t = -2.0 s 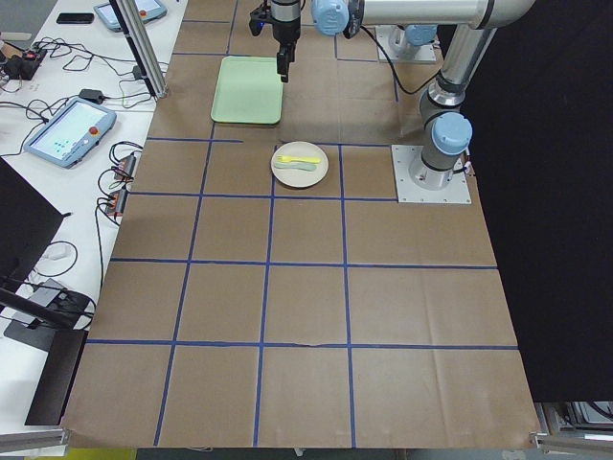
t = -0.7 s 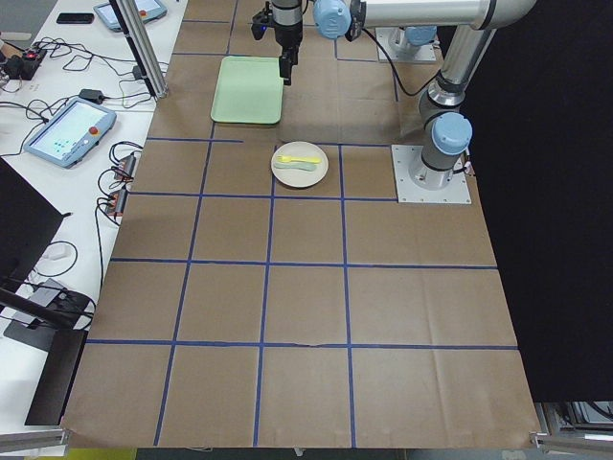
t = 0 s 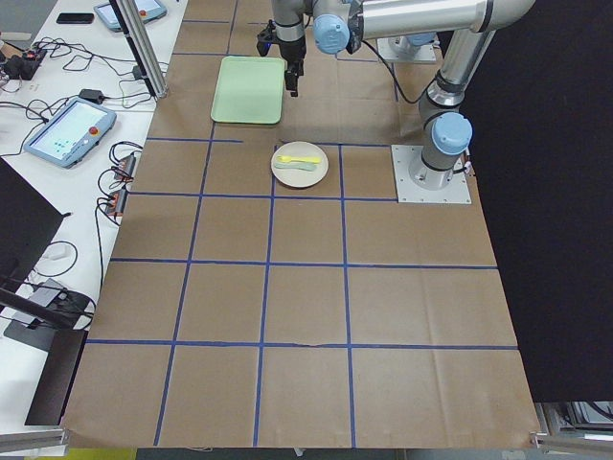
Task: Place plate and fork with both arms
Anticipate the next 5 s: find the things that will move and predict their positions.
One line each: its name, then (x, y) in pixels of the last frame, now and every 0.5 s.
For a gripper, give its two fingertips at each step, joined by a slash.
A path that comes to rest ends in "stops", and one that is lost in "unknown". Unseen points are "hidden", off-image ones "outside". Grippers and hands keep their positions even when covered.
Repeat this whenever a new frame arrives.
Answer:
round white plate: (300, 164) (300, 164) (300, 164) (300, 164) (300, 164) (300, 164) (300, 164) (299, 162) (297, 158) (296, 154) (285, 136)
yellow plastic fork: (299, 159) (299, 159) (299, 159) (299, 159) (299, 159) (299, 159) (299, 159) (298, 157) (297, 154) (296, 150) (285, 132)
pale green spoon: (296, 166) (296, 166) (296, 166) (296, 166) (296, 166) (296, 166) (296, 166) (295, 164) (294, 161) (292, 157) (282, 138)
robot's left gripper: (295, 97)/(300, 78) (298, 119)/(300, 98) (302, 145)/(304, 123) (298, 171)/(300, 150) (300, 187)/(301, 165) (300, 195)/(301, 173) (302, 194)/(302, 175) (303, 189)/(303, 182) (302, 185)/(302, 184) (296, 177)/(296, 176) (291, 160)/(291, 159)

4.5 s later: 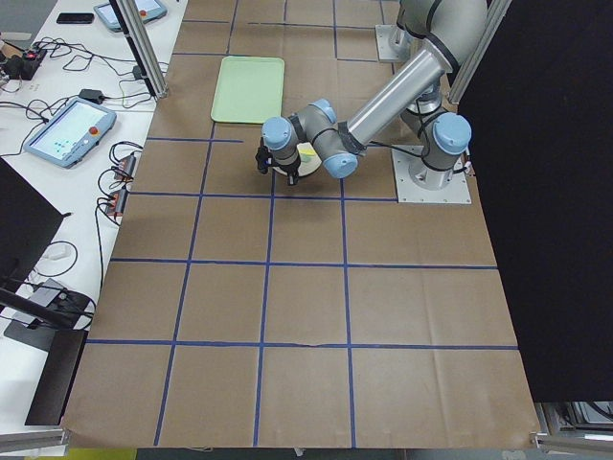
round white plate: (296, 154) (285, 136) (275, 118) (258, 100) (248, 89) stops
yellow plastic fork: (296, 150) (285, 132) (274, 114) hidden hidden hidden hidden hidden hidden (246, 83) (246, 83)
pale green spoon: (292, 157) (282, 139) (272, 120) hidden hidden hidden hidden hidden hidden (243, 89) (243, 89)
robot's left gripper: (297, 177)/(297, 176) (291, 161)/(291, 160) (280, 140)/(280, 139) (263, 121)/(263, 120) (247, 106)/(247, 105) (247, 106)/(247, 105) (248, 104)/(248, 104) (250, 106)/(249, 103) (251, 107)/(250, 96) (253, 100)/(252, 83) (260, 85)/(262, 67)

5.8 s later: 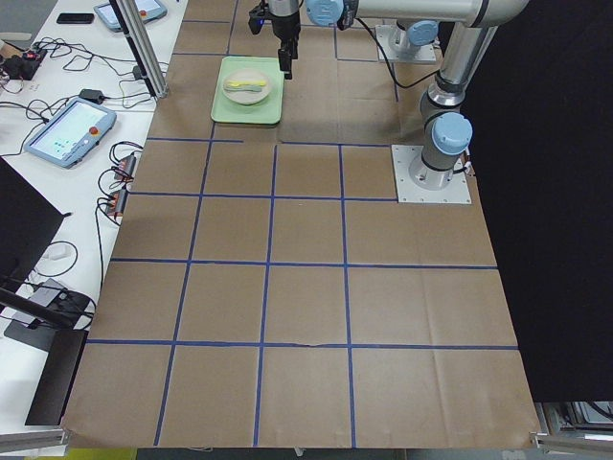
robot's left gripper: (289, 80)/(294, 62) (308, 82)/(312, 64) (308, 81)/(312, 63) (307, 81)/(311, 63) (305, 83)/(309, 65) (303, 83)/(307, 65) (306, 84)/(310, 66) (306, 85)/(310, 67) (302, 86)/(305, 67) (302, 85)/(301, 67) (301, 84)/(299, 65)
robot's right gripper: outside (267, 10)/outside (261, 34)/(262, 20) (256, 55)/(257, 41) (249, 73)/(250, 59) (248, 76)/(249, 64) (249, 80)/(250, 71) (245, 80)/(247, 73) (246, 82)/(247, 77) stops

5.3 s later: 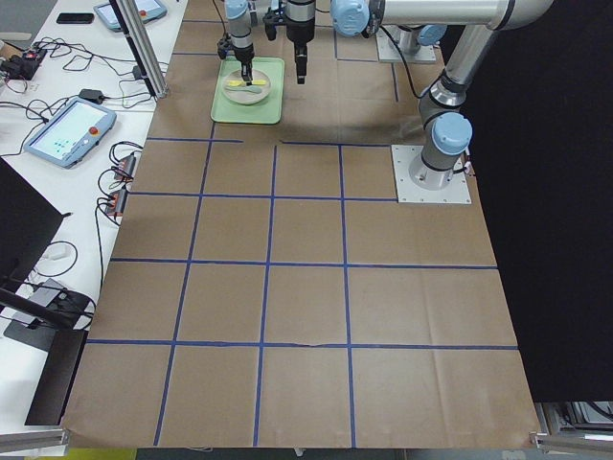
yellow plastic fork: (246, 83) (244, 78) (241, 72) (239, 67) (243, 64) (248, 61) stops
robot's right gripper: (248, 87)/(249, 82) (248, 86)/(248, 83) (244, 82)/(245, 79) (241, 72)/(242, 69) (243, 62)/(243, 59) (249, 60)/(250, 58) (253, 66)/(253, 64) (251, 68)/(252, 60) (248, 52)/(250, 39) (264, 22)/(265, 9) (289, 1)/outside

